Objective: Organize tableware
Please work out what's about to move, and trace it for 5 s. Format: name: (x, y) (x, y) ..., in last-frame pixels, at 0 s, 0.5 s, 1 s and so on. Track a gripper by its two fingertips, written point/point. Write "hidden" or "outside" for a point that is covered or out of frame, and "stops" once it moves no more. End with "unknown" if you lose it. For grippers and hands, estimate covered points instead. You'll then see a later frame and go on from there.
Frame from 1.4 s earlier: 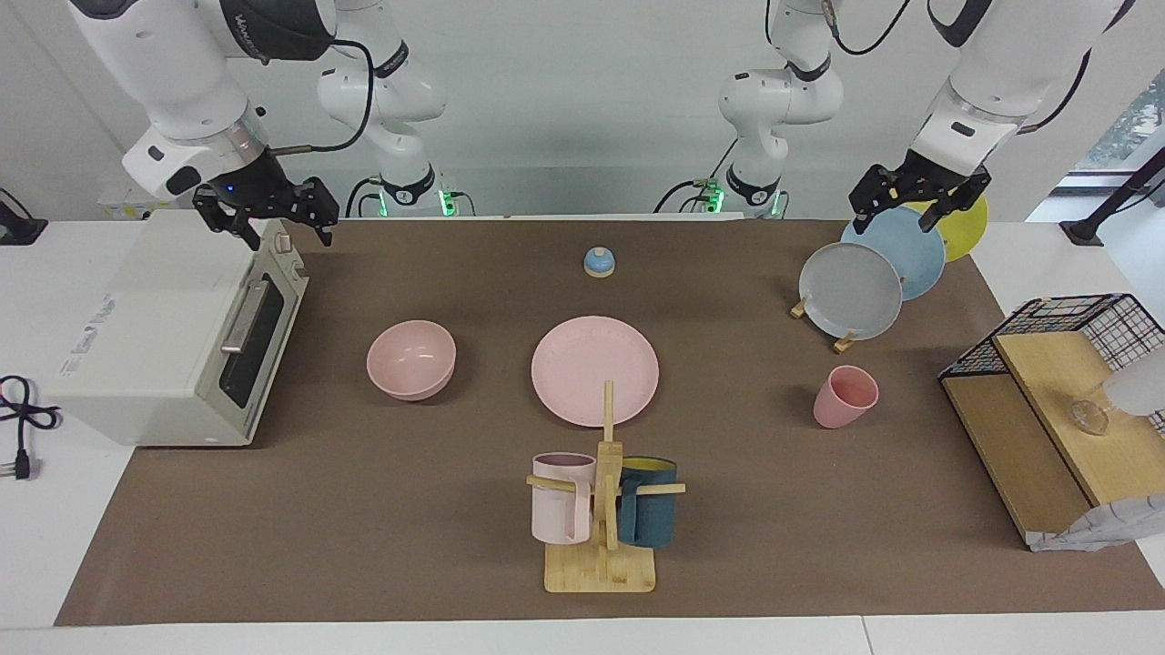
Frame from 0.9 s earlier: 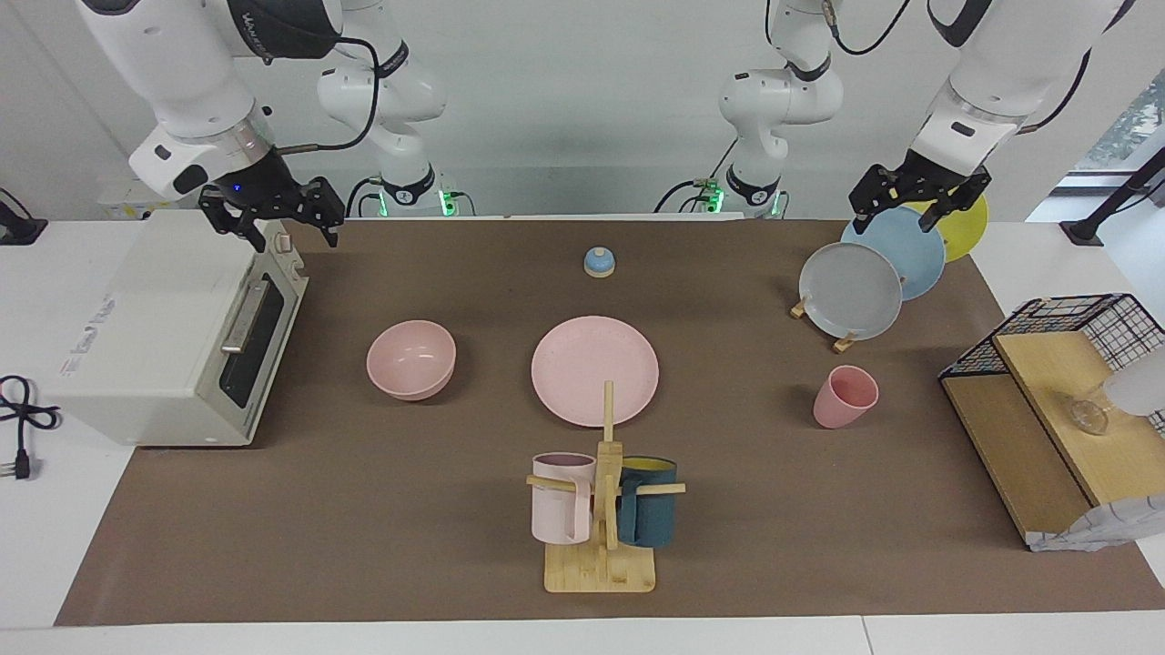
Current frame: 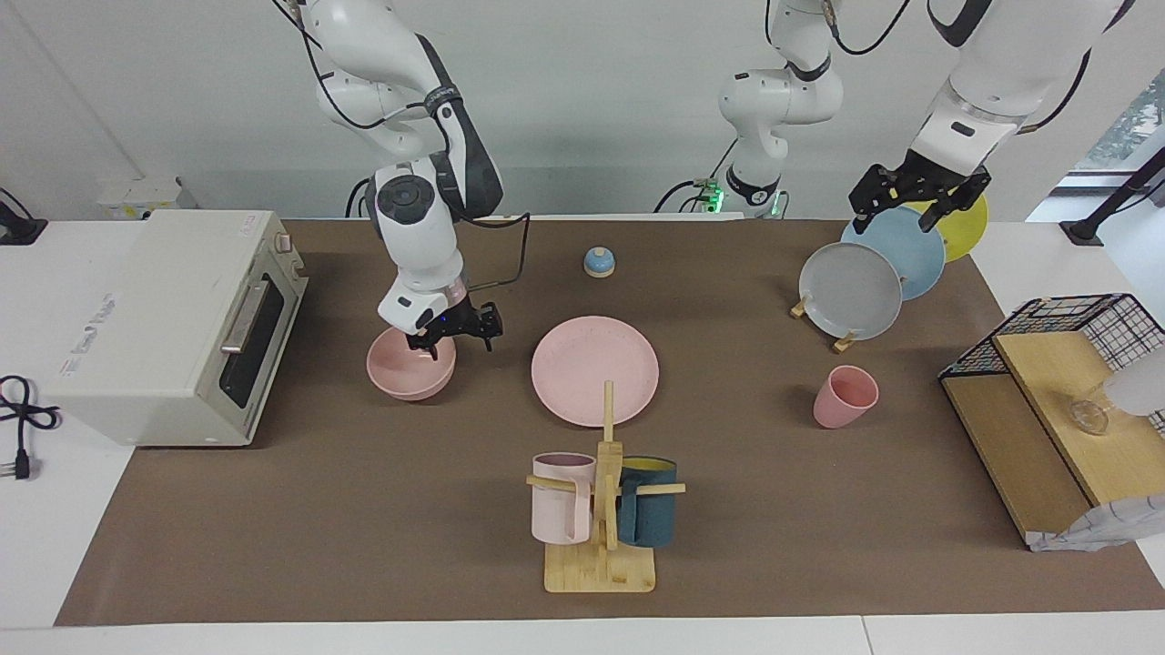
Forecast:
pink bowl: (411, 360) (411, 360) (424, 348) (556, 325) (591, 344) stops
pink handleless cup: (845, 397) (845, 397) (845, 397) (845, 397) (845, 397) (845, 397) (845, 397) (845, 396) (852, 358) (731, 313) (621, 319)
robot's left gripper: (860, 230)/(921, 227) (860, 230)/(921, 227) (856, 229)/(917, 227) (863, 249)/(923, 246) (831, 382)/(884, 378) (813, 394)/(865, 391) (801, 395)/(848, 393) (814, 397)/(823, 397) (830, 359)/(832, 359) (657, 302)/(660, 302) (577, 324)/(580, 323)
robot's right gripper: (439, 357)/(489, 348) (444, 360)/(465, 356) (460, 346)/(462, 345) (605, 314)/(608, 314) (625, 355)/(628, 356) (623, 354)/(641, 354) (523, 335)/(581, 335) (329, 264)/(397, 262) (292, 266)/(357, 267) (261, 271)/(326, 270) (258, 273)/(323, 271)

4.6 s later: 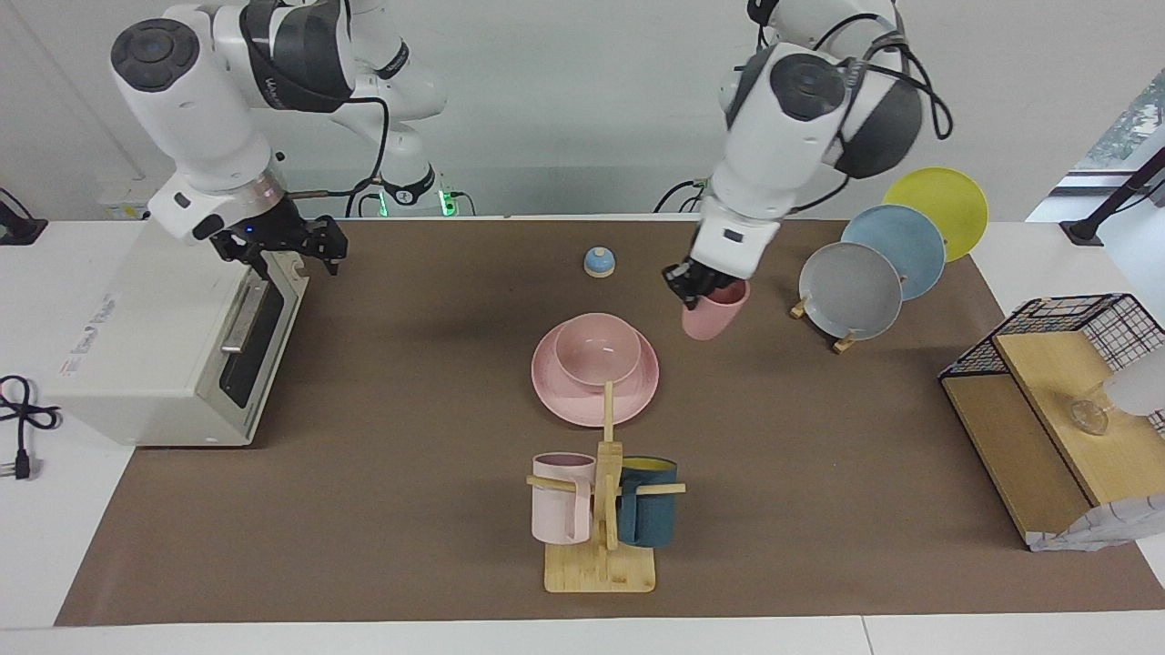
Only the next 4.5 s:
pink handleless cup: (715, 307) (608, 321) (594, 335) stops
robot's left gripper: (634, 301)/(637, 301) (575, 327)/(578, 326) (566, 342)/(568, 341) (567, 349)/(577, 345) (642, 317)/(690, 295) (823, 249)/(873, 233) (876, 249)/(930, 243) stops

